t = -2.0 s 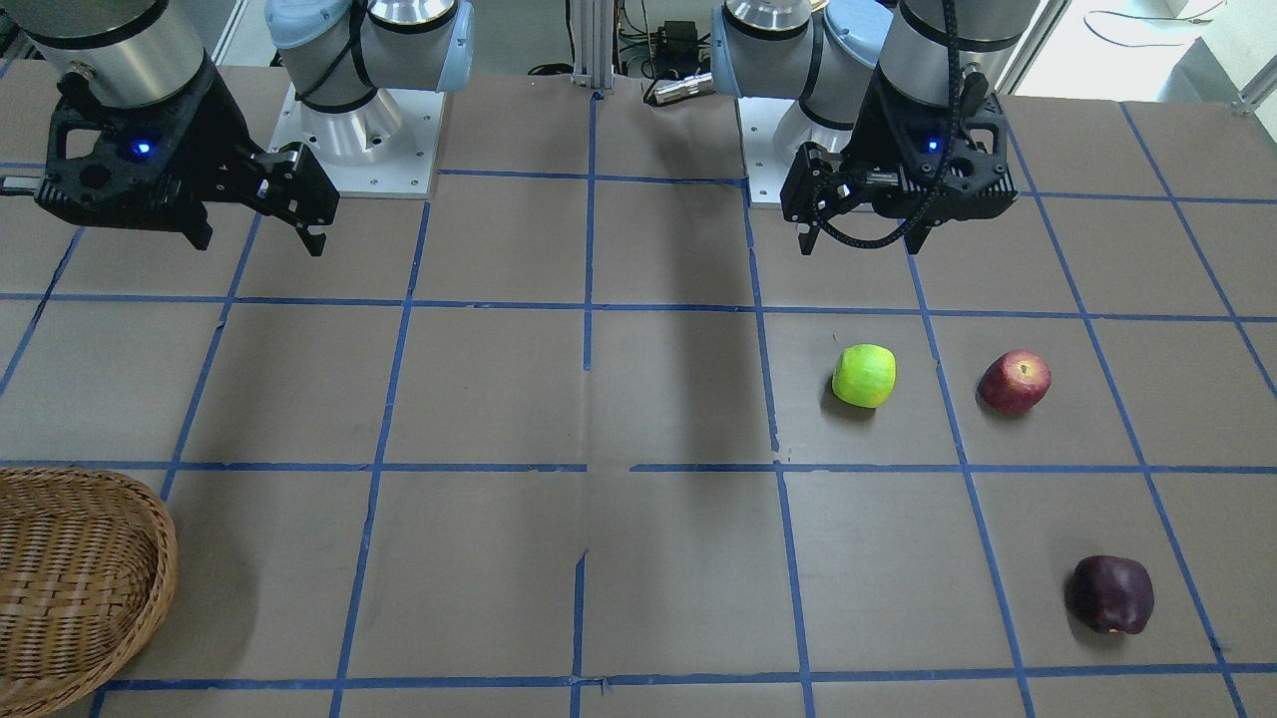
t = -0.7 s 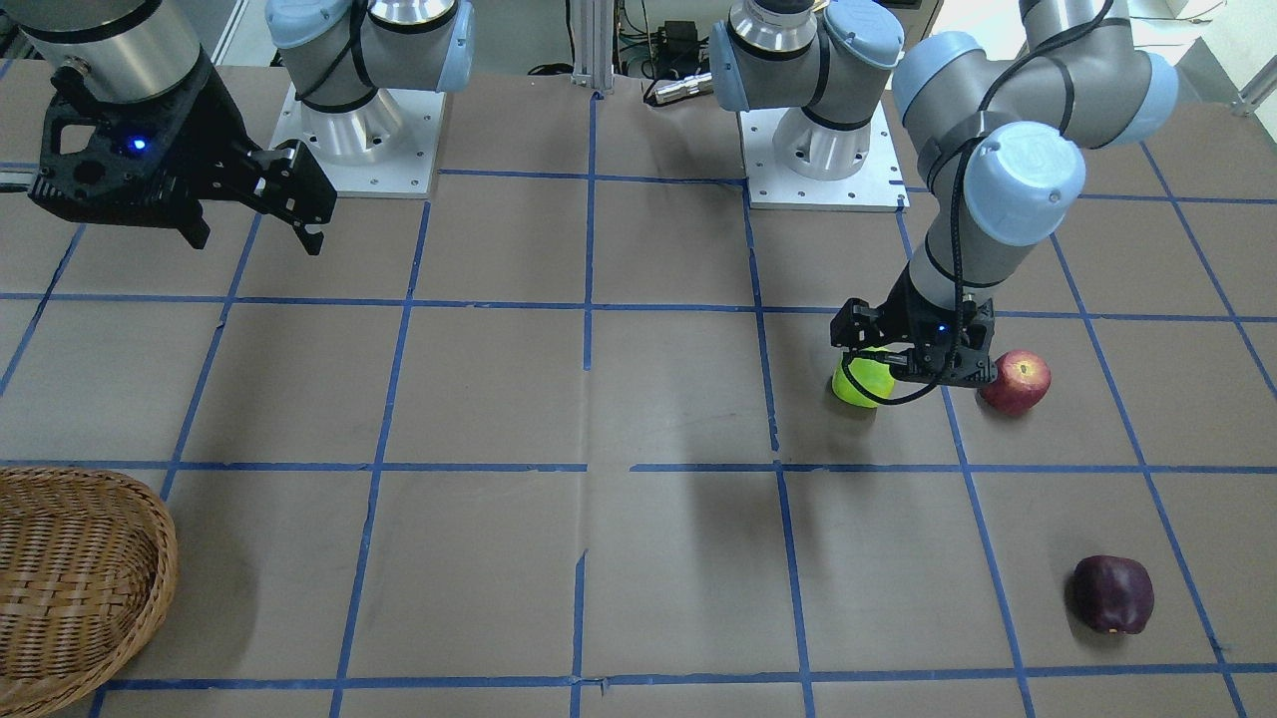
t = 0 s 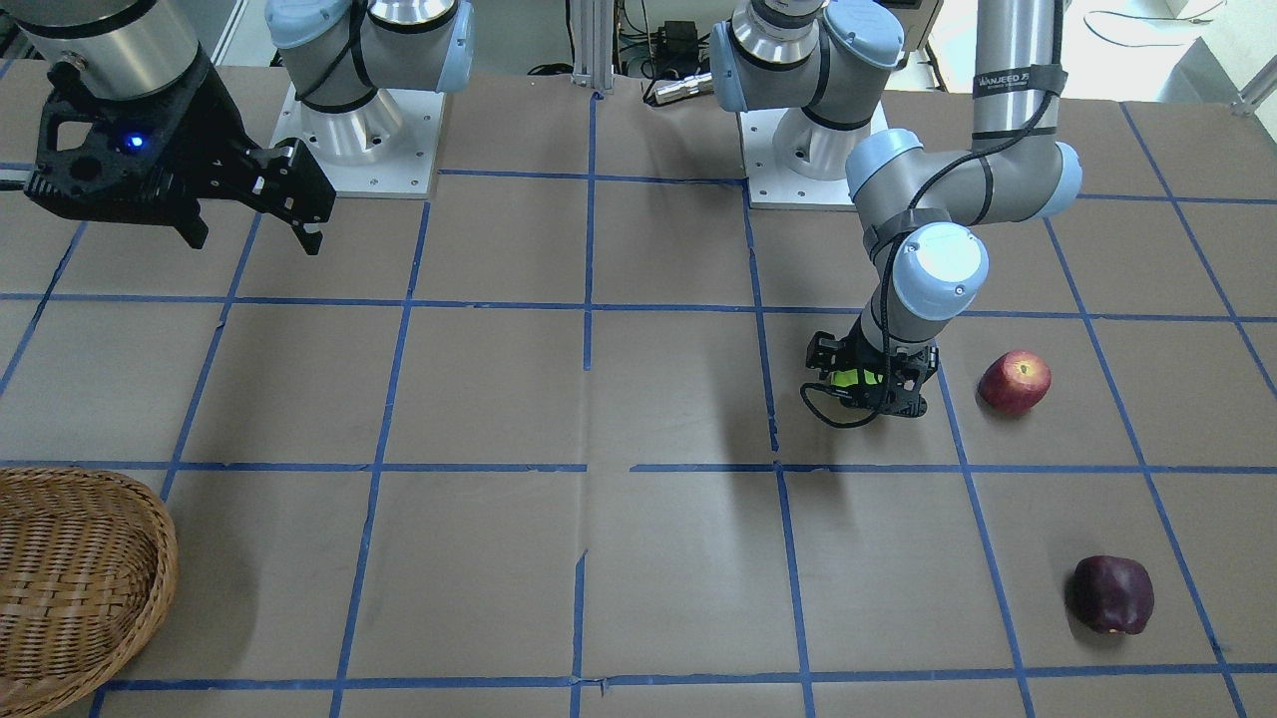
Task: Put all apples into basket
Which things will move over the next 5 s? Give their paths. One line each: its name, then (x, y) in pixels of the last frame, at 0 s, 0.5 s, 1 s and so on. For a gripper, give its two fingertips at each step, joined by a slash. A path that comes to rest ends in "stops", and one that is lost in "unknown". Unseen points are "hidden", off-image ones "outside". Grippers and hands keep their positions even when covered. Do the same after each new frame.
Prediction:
green apple: (864, 375) (768, 406) (671, 438) (587, 464) (574, 455) (572, 456) (574, 460) (575, 465) (576, 469) (577, 474) (571, 480)
red apple: (1016, 381) (1016, 381) (1016, 381) (1016, 381) (1016, 381) (1016, 381) (1016, 381) (1016, 381) (1016, 381) (1016, 381) (976, 409)
robot's left gripper: (886, 382)/(822, 372) (876, 399)/(824, 396) (730, 425)/(676, 433) (604, 452)/(555, 464) (622, 463)/(554, 482) (756, 448)/(680, 466) (991, 408)/(912, 410) (1085, 407)/(1010, 399) (1054, 397)/(988, 389) (1039, 382)/(978, 375) (1037, 396)/(982, 390)
robot's right gripper: (315, 250)/(210, 244) (318, 249)/(214, 243) (318, 252)/(214, 246) (322, 272)/(220, 265) (338, 342)/(241, 334) (426, 391)/(333, 392) (569, 408)/(487, 425) (616, 429)/(543, 450) (611, 442)/(540, 463) (603, 458)/(533, 478) (578, 488)/(538, 499)

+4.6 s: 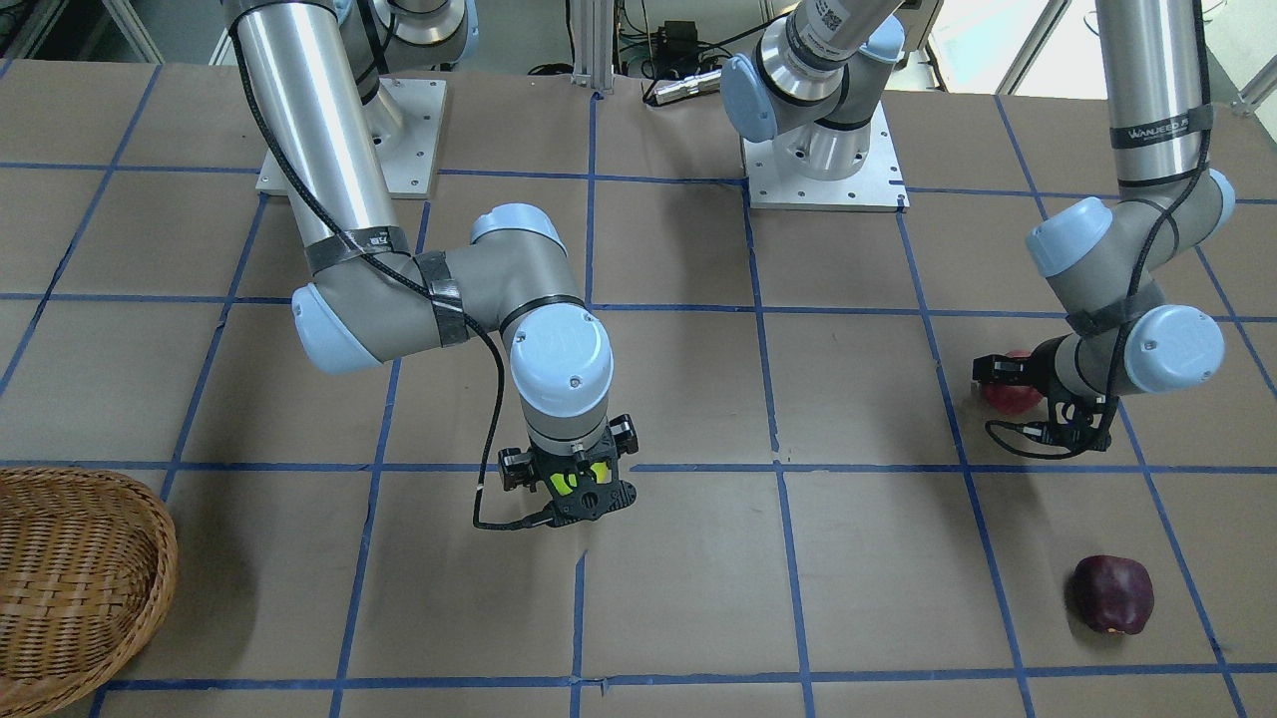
green apple: (577, 475) (570, 480) (567, 485) (573, 485) (574, 487) (574, 490) (448, 504) (226, 527) (4, 550) hidden hidden
red apple: (1016, 381) (969, 413) (897, 440) (777, 451) (768, 452) (760, 452) (720, 458) (657, 467) (595, 477) stops
robot's left gripper: (1037, 382)/(980, 375) (1034, 403)/(978, 397) (907, 432)/(849, 436) (793, 432)/(737, 446) (778, 433)/(722, 449) (777, 434)/(722, 450) (764, 433)/(707, 447) (671, 439)/(614, 451) (618, 443)/(550, 456) (643, 436)/(571, 455) (796, 471)/(720, 491)
robot's right gripper: (603, 461)/(533, 481) (570, 493)/(534, 502) (456, 488)/(456, 488) (577, 472)/(529, 476) (610, 457)/(534, 467) (606, 472)/(534, 483) (585, 488)/(520, 497) (344, 521)/(262, 522) (44, 533)/outside outside outside

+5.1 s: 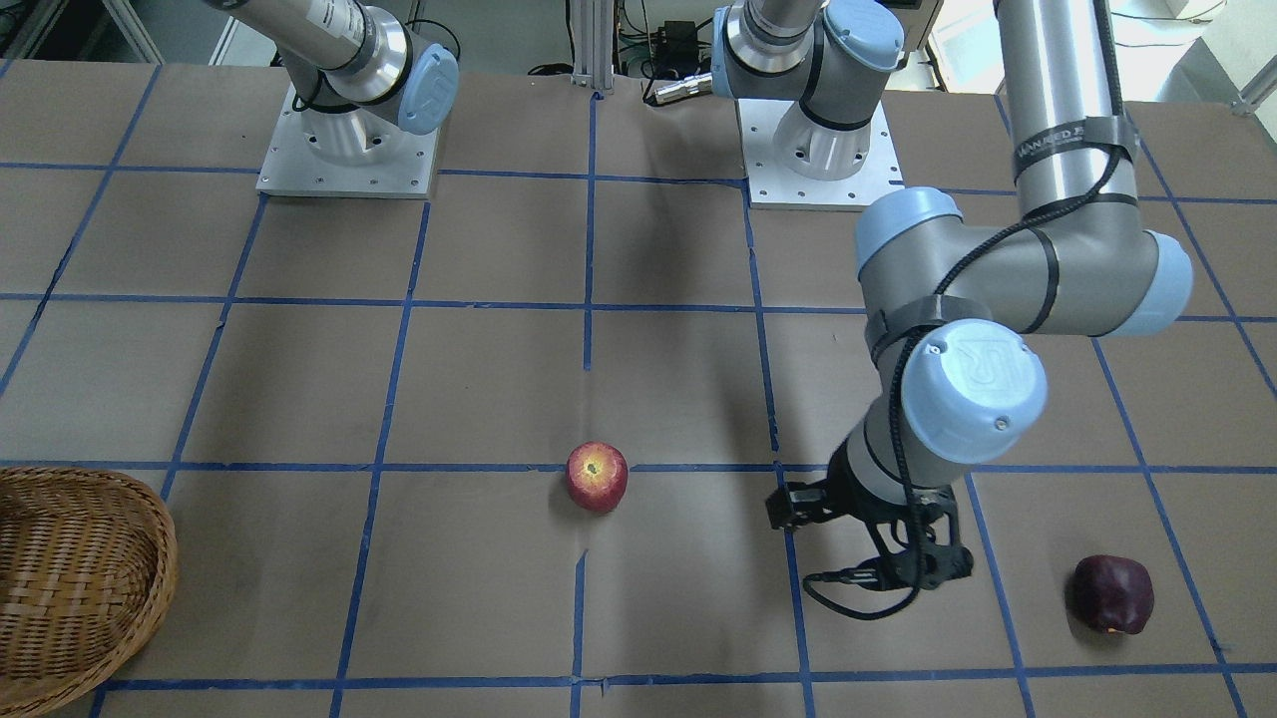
red apple: (595, 477) (595, 477) (595, 477) (595, 478) (597, 490) (523, 502) (346, 516) (170, 529) (76, 546) (44, 566) (12, 586)
dark purple apple: (1109, 594) (1109, 594) (1109, 594) (1102, 588) (1050, 545) (954, 508) (799, 478) (645, 448) (579, 435) stops
robot's left gripper: (873, 509)/(791, 522) (1107, 600)/(1015, 593) (1165, 598)/(1081, 581) (1142, 599)/(1066, 581) (1107, 570)/(1045, 553) (971, 480)/(910, 474) (807, 427)/(751, 434) (625, 425)/(573, 440) (613, 417)/(544, 435) (689, 309)/(606, 317) (832, 229)/(744, 229)
robot's right gripper: outside (147, 523)/(41, 538) (482, 485)/(394, 488) (609, 471)/(531, 471) (636, 473)/(564, 472) (630, 486)/(572, 485) (532, 521)/(468, 514) (250, 550)/(180, 533) (49, 556)/outside (32, 581)/outside (61, 556)/outside

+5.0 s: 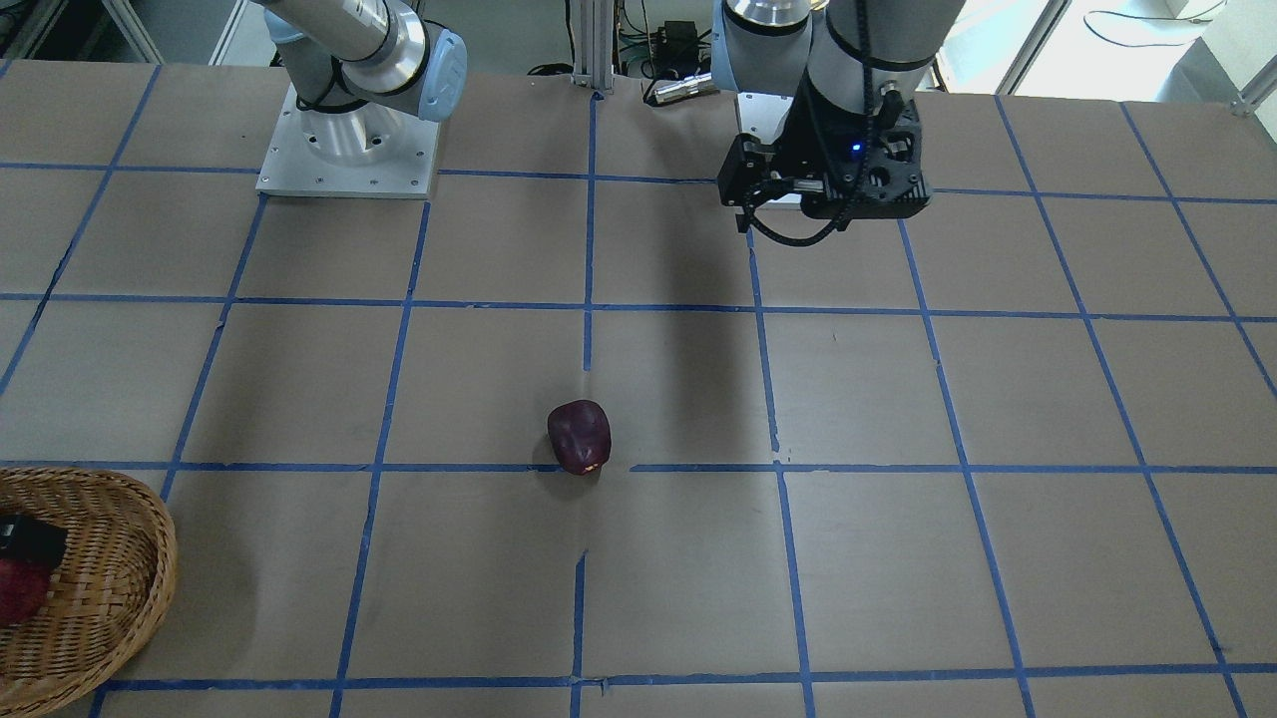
dark purple apple: (579, 435) (579, 435) (579, 435) (579, 442) hidden hidden hidden (415, 480) (187, 507) (64, 533) (84, 557)
robot's left gripper: (832, 229)/(744, 229) (889, 265)/(800, 261) (927, 244)/(834, 247) (913, 246)/(820, 246) stops
robot's right gripper: (61, 556)/outside (321, 501)/(222, 508) (570, 435)/(488, 449) (608, 416)/(533, 425) (618, 424)/(546, 427) (621, 432)/(551, 436) (598, 455)/(543, 458) (431, 478)/(364, 470) (153, 511)/(76, 499) (71, 563)/outside (81, 564)/outside

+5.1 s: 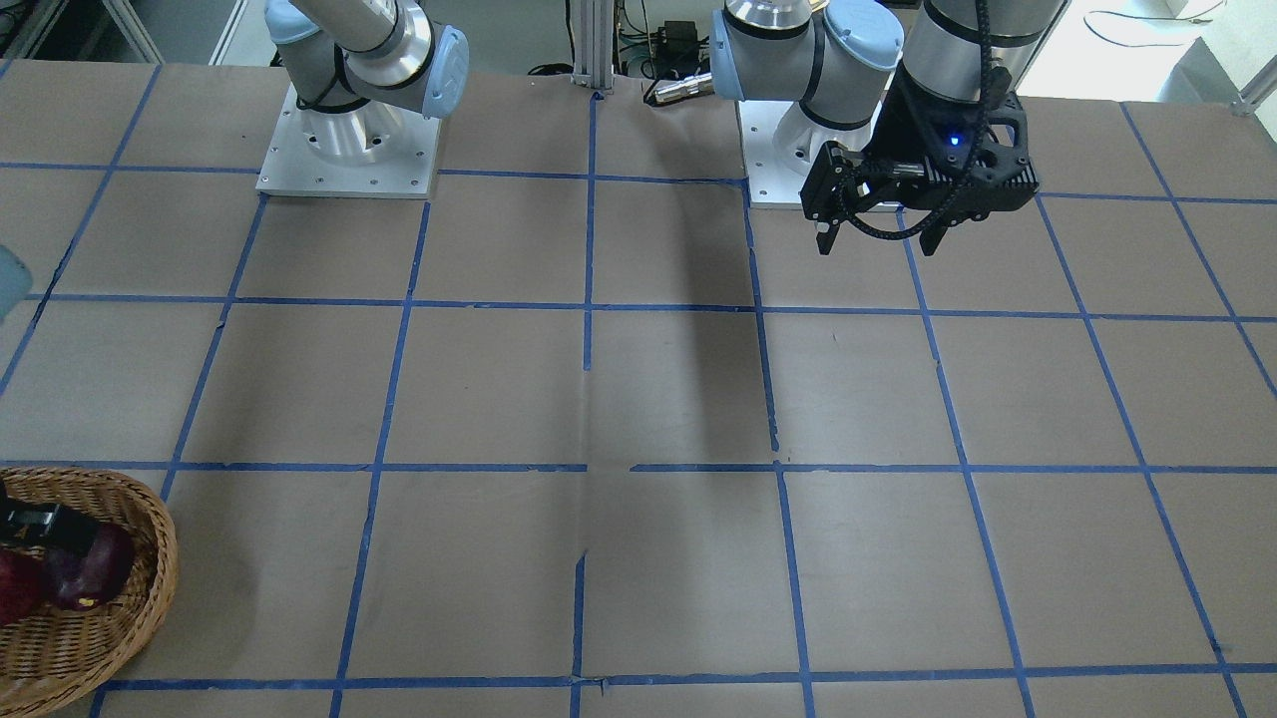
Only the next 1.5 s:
robot's right gripper: (84, 549)/outside (144, 431)/(42, 425) (285, 320)/(181, 311) (331, 262)/(232, 255)

